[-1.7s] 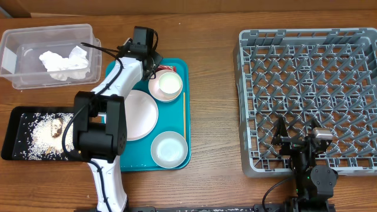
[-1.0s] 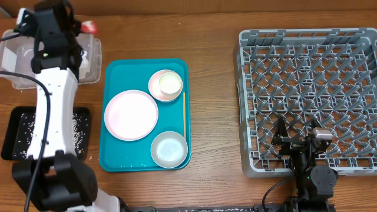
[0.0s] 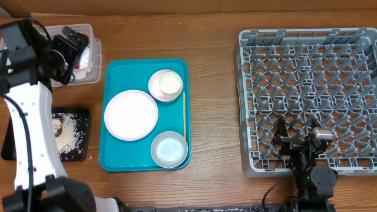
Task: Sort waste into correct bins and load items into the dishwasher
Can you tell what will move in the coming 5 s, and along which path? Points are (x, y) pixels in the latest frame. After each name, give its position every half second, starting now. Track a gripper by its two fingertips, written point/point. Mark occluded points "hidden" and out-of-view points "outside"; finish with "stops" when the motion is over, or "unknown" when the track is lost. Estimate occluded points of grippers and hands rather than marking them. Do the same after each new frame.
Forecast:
robot's left gripper: (75, 65)/(89, 39) (47, 114)/(54, 82) (31, 127)/(37, 94) stops
robot's right gripper: (282, 119)/(313, 121) (282, 119)/(313, 121) (284, 114)/(316, 114) (277, 158)/(291, 124) (279, 100)/(299, 78) (169, 129)/(195, 111) (141, 167)/(162, 145) (153, 161)/(165, 149) (148, 168)/(158, 158) (152, 163)/(156, 158) (137, 157)/(148, 147)

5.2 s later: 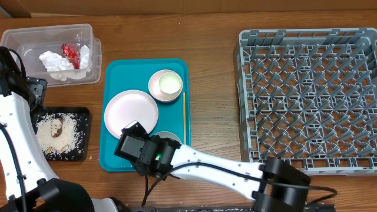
grey bowl: (165, 150) (165, 150) (222, 104) (278, 59) (301, 39) (285, 53) (290, 61) (297, 76) (298, 83) stops
robot's right gripper: (142, 159)/(153, 149) (152, 165)/(157, 160) (146, 155)/(146, 154) (245, 38)/(245, 38) (297, 40)/(297, 40) (292, 51)/(292, 51) (297, 56)/(297, 57) (349, 62)/(351, 66) (327, 46)/(331, 49) (188, 71)/(209, 66) (152, 110)/(172, 110)

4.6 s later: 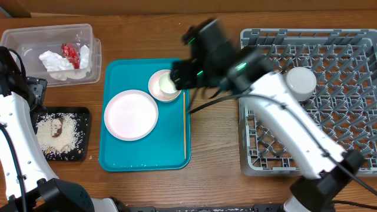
large pink plate: (131, 115) (131, 115) (131, 115) (132, 116) (134, 120) (162, 104) (260, 40) (281, 36) (276, 45) (276, 49) (274, 50)
robot's right gripper: (171, 83)/(193, 79) (151, 113)/(170, 114) (152, 119)/(168, 120) (151, 128)/(163, 128) (160, 129)/(161, 129) (184, 109)/(184, 109) (303, 52)/(303, 52) (297, 52)/(297, 52) (276, 60)/(280, 60) (272, 51)/(272, 51) (256, 56)/(256, 56)

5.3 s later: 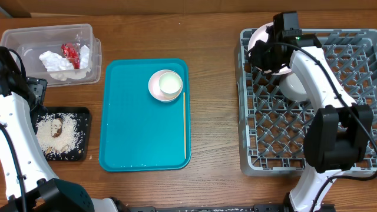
large pink plate: (273, 49) (269, 54) (269, 63) (266, 59) (266, 59) (266, 59) (261, 53) stops
robot's right gripper: (254, 63)/(254, 63) (253, 67)/(253, 67) (251, 71)/(251, 71) (253, 76)/(253, 76) (266, 25)/(272, 26) (304, 50)/(304, 50) (284, 50)/(284, 50) (239, 36)/(254, 40) (159, 80)/(181, 70) (160, 92)/(168, 87) (167, 85)/(167, 85)

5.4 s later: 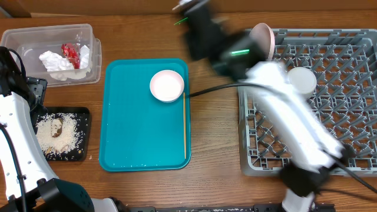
white cup: hidden (345, 48) (332, 67) (326, 68) (326, 69) (331, 86) (338, 112) (345, 126) stops
robot's right gripper: (211, 35)/(211, 35) (352, 38)/(352, 38) (343, 67)/(343, 67) (329, 63)/(329, 64) (337, 65)/(337, 65) (345, 75)/(345, 75) (352, 92)/(352, 94) outside outside (333, 99)/(342, 111) (336, 113)/(344, 127)

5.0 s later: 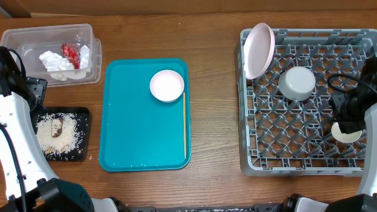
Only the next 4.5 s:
white cup: (346, 127) (346, 127) (344, 126) (350, 118) (335, 60) (336, 63) (333, 73) (347, 81) (339, 79) (332, 78)
robot's right gripper: (336, 113)/(344, 127) (341, 109)/(352, 130) (340, 116)/(344, 124) (348, 108)/(348, 108) (332, 47)/(332, 47) (340, 62)/(340, 62) (337, 72)/(337, 72) (358, 79)/(358, 79) (340, 68)/(340, 69) (343, 74)/(343, 76)

